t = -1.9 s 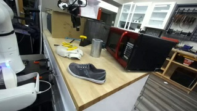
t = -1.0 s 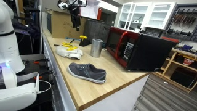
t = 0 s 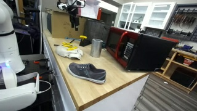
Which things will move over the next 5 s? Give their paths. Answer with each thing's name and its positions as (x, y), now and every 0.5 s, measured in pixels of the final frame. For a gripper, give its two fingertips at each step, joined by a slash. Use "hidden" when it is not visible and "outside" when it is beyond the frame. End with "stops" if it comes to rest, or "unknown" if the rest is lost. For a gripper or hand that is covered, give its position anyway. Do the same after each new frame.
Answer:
gripper: (77, 30)/(73, 28) (76, 34)/(72, 31) (75, 38)/(70, 35) (75, 40)/(69, 37) (74, 43)/(68, 39) (76, 42)/(70, 39) (79, 43)/(74, 41) (77, 46)/(75, 45) (73, 46)/(74, 45) (73, 47)/(75, 47) (74, 48)/(75, 48)

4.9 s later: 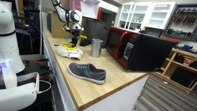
yellow T-handle hex key: (70, 46) (71, 46) (71, 47) (71, 47) (71, 47) (71, 47) (71, 47) (72, 47) (72, 47) (75, 43) (80, 38)
gripper: (74, 48)/(75, 48) (74, 48)/(75, 47) (76, 42)/(77, 42) (76, 40)/(77, 39) (72, 44)/(74, 43) (73, 47)/(74, 46) (73, 46)/(73, 46) (73, 46)/(74, 46) (73, 47)/(73, 47) (74, 46)/(74, 46) (80, 38)/(80, 37)

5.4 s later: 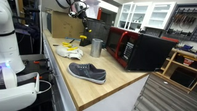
yellow T-handle hex key: (87, 32) (96, 26) (99, 26) (99, 28) (100, 29) (102, 30) (102, 33) (101, 38) stops
gripper: (88, 32)/(88, 32) (97, 26)/(97, 26) (100, 26)/(100, 26) (99, 29)/(99, 29) (99, 31)/(99, 31) (101, 32)/(101, 32) (102, 32)/(102, 33) (100, 34)/(100, 35) (99, 35)/(99, 35) (95, 34)/(95, 34) (95, 39)/(94, 36)

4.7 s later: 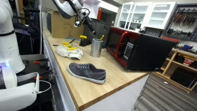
gripper: (96, 34)/(95, 33) (93, 39)/(92, 36) (93, 24)/(91, 22) (102, 17)/(97, 17) (107, 26)/(99, 25) (108, 32)/(99, 31) (105, 37)/(97, 35) (105, 40)/(96, 37) (105, 41)/(97, 37) (103, 41)/(100, 40) (103, 39)/(102, 38)

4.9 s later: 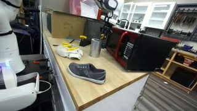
yellow T-handle hex key: (101, 39) (105, 30) (105, 23) (99, 21) (92, 21) (89, 19) (88, 20) (90, 22) (88, 23) (90, 24) (92, 25)
gripper: (103, 39)/(102, 39) (109, 32)/(107, 31) (109, 21)/(108, 21) (102, 21)/(101, 21) (94, 20)/(94, 21) (90, 19)/(90, 19) (90, 19)/(90, 20) (92, 22)/(92, 22) (90, 23)/(90, 23) (92, 20)/(91, 20) (94, 23)/(94, 23)

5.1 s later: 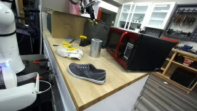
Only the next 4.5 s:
yellow T-handle hex key: (93, 25) (94, 26) (96, 28) (98, 30) (99, 31) (98, 34) (97, 38) (98, 40) (98, 41) (98, 42)
gripper: (95, 24)/(95, 24) (97, 25)/(97, 26) (99, 27)/(99, 28) (100, 29)/(100, 30) (101, 30)/(102, 31) (100, 33)/(100, 34) (99, 38)/(100, 38) (99, 40)/(99, 40) (98, 39)/(100, 41) (97, 37)/(100, 40)

